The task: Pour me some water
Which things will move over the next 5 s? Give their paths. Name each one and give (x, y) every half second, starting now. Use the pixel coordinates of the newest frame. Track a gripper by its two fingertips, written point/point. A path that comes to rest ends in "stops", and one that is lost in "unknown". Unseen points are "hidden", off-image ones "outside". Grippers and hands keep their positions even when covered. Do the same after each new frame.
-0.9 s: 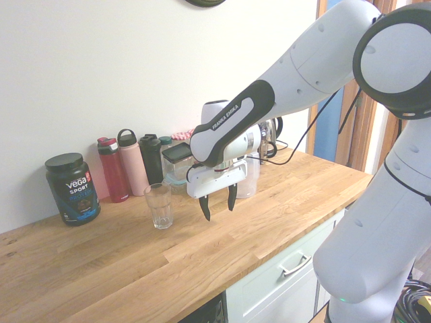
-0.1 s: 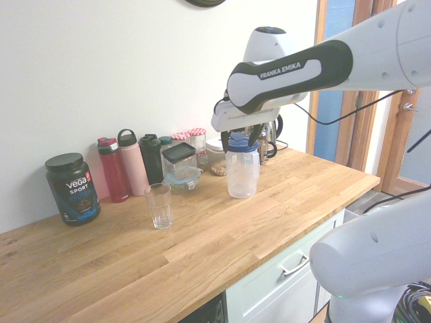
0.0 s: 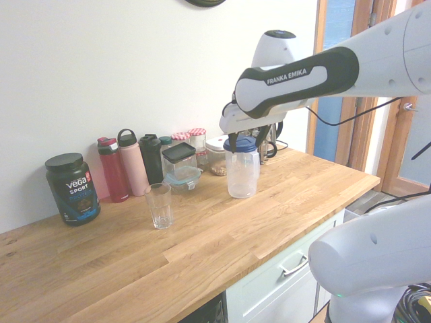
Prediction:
clear plastic pitcher with blue lid: (242, 166) (242, 166) (242, 166) (242, 166) (242, 166) (243, 164) (249, 159) (239, 159) (214, 168) (200, 172) (198, 171)
white gripper with black fingers: (234, 153)/(257, 147) (251, 164)/(274, 158) (247, 171)/(268, 164) (242, 168)/(261, 162) (244, 169)/(257, 165) (249, 166)/(253, 163) (257, 159)/(262, 156) (251, 155)/(256, 152) (228, 158)/(232, 156) (212, 160)/(215, 159) (205, 158)/(209, 156)

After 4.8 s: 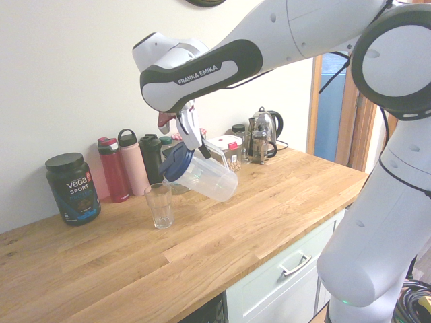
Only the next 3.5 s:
clear plastic pitcher with blue lid: (199, 172) (197, 171) (195, 170) (197, 157) (200, 144) (223, 141) (240, 152) (238, 152)
white gripper with black fingers: (207, 159)/(211, 157) (202, 158)/(205, 155) (197, 157)/(200, 154) (202, 145)/(205, 141) (206, 133)/(210, 128) (232, 130)/(236, 126) (248, 147)/(253, 144) (245, 155)/(249, 152)

